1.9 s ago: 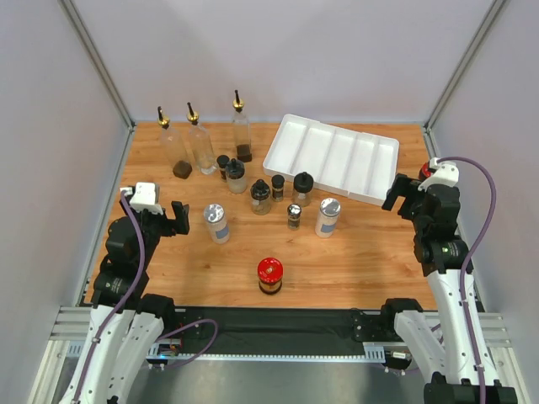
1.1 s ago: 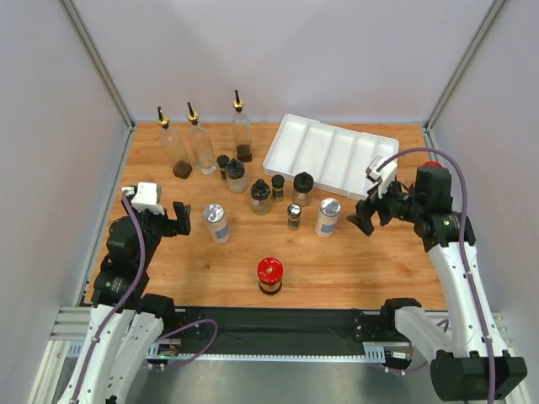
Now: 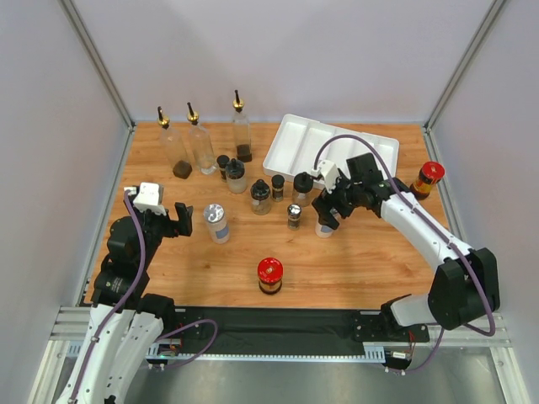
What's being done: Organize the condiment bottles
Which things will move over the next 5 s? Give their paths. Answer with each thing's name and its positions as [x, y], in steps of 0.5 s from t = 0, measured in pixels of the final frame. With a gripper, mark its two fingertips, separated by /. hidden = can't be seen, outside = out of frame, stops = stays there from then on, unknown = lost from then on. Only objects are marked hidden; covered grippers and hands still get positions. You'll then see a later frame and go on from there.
blue-label shaker with silver lid: [328, 218] [328, 218] [331, 217] [340, 210] [355, 195] [370, 179] [380, 165] [388, 148] [391, 138] [390, 143] [390, 143]
robot's right gripper: [320, 222]/[334, 201] [322, 219]/[330, 205] [326, 220]/[335, 206] [334, 210]/[344, 197] [352, 194]/[364, 182] [368, 175]/[382, 164] [378, 161]/[393, 152] [384, 139]/[401, 132] [387, 130]/[403, 125] [385, 138]/[402, 134] [384, 130]/[411, 123]

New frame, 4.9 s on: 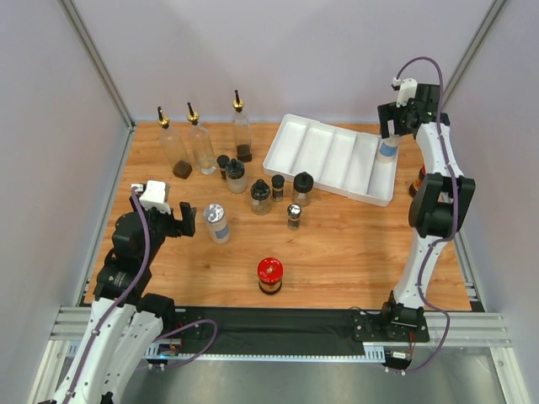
robot's left gripper: [165, 203]/[196, 208] [164, 204]/[195, 209] [169, 210]/[200, 214] [182, 223]/[209, 226] [187, 229]/[213, 230] [190, 231]/[216, 232] [194, 234]/[221, 236] [198, 236]/[226, 240] [200, 220]/[228, 223] [207, 214]/[225, 217] [209, 213]/[227, 217]
robot's right gripper: [383, 131]/[410, 125] [354, 157]/[378, 141] [332, 225]/[346, 203] [332, 236]/[345, 212] stops

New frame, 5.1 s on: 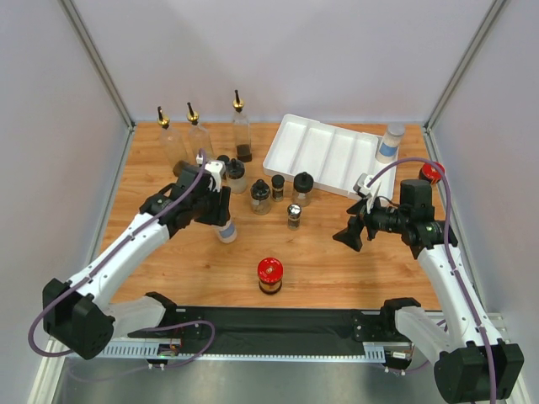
blue-label shaker with silver lid: [222, 223] [234, 227] [244, 235] [256, 238] [268, 241] [281, 244] [295, 241] [309, 239] [318, 236] [322, 236] [324, 238]
robot's left gripper: [211, 213]/[229, 217] [223, 216]/[240, 221] [234, 221]/[250, 229] [245, 223]/[261, 232] [258, 225]/[273, 235] [270, 229]/[285, 239] [285, 226]/[301, 236] [299, 221]/[316, 229] [307, 219]/[323, 225] [306, 219]/[323, 225] [299, 211]/[322, 220]
robot's right gripper: [333, 236]/[346, 211] [333, 236]/[346, 212] [332, 239]/[344, 213] [331, 243]/[340, 216] [331, 245]/[340, 218] [335, 247]/[342, 218] [328, 256]/[333, 222] [308, 243]/[315, 211] [303, 240]/[310, 211] [303, 235]/[308, 217] [307, 239]/[311, 220]

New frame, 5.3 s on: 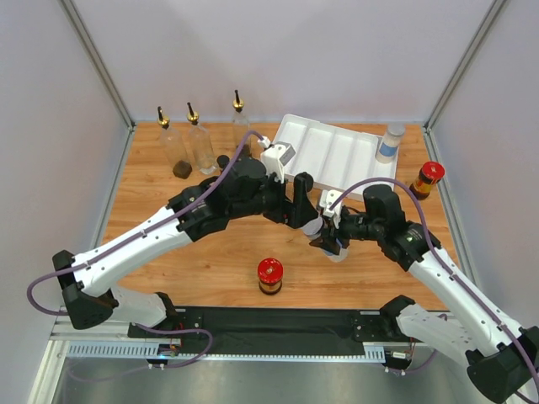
blue-label shaker with silver lid: [325, 239] [342, 222] [366, 195] [374, 179] [372, 170] [382, 159] [386, 159] stops
robot's left gripper: [293, 204]/[318, 214] [241, 191]/[270, 207] [201, 199]/[232, 215] [191, 208]/[222, 222] stops
robot's right gripper: [310, 241]/[314, 223] [327, 221]/[335, 205] [359, 183]/[372, 173] [362, 170]/[375, 161] [361, 161]/[374, 152] [374, 146]/[388, 140] [379, 148]/[394, 144] [380, 150]/[395, 147] [381, 147]/[397, 145] [381, 151]/[403, 146] [383, 146]/[412, 139]

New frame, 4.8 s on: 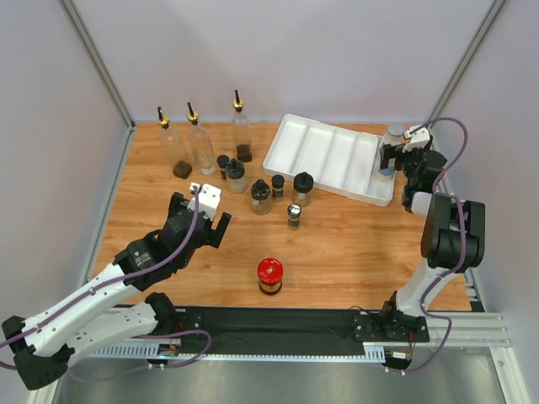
small dark-capped spice jar: [294, 216] [294, 216] [294, 216] [294, 216] [294, 216] [294, 216] [294, 216] [294, 217] [299, 218] [313, 207] [331, 180]
robot's left gripper: [188, 208]/[219, 221] [189, 208]/[220, 221] [189, 208]/[220, 222] [180, 205]/[211, 214] [171, 205]/[202, 208] stops
robot's right gripper: [382, 147]/[410, 142] [385, 142]/[414, 132] [380, 148]/[410, 132] [344, 193]/[362, 168] [313, 227]/[319, 198] [299, 231]/[302, 203] [287, 221]/[293, 196] [287, 216]/[293, 200] [291, 216]/[294, 205] [311, 207]/[315, 196] [344, 168]/[351, 159]

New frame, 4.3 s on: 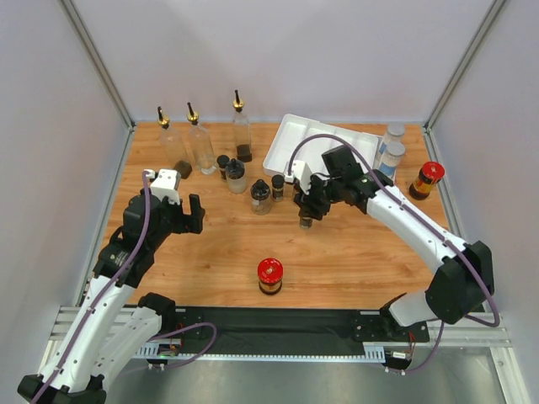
small dark-capped spice jar: [307, 216] [325, 189] [343, 162] [362, 135] [362, 142] [363, 144] [364, 144] [364, 144] [364, 144] hidden [364, 144]
robot's right gripper: [300, 213]/[304, 202] [338, 183]/[345, 173] [349, 149]/[358, 142] [359, 127]/[369, 121] [359, 135]/[369, 130] [357, 139]/[371, 132] [353, 140]/[376, 130] [357, 123]/[382, 109] [332, 145]/[354, 128] [297, 177]/[311, 153] [273, 189]/[283, 165]

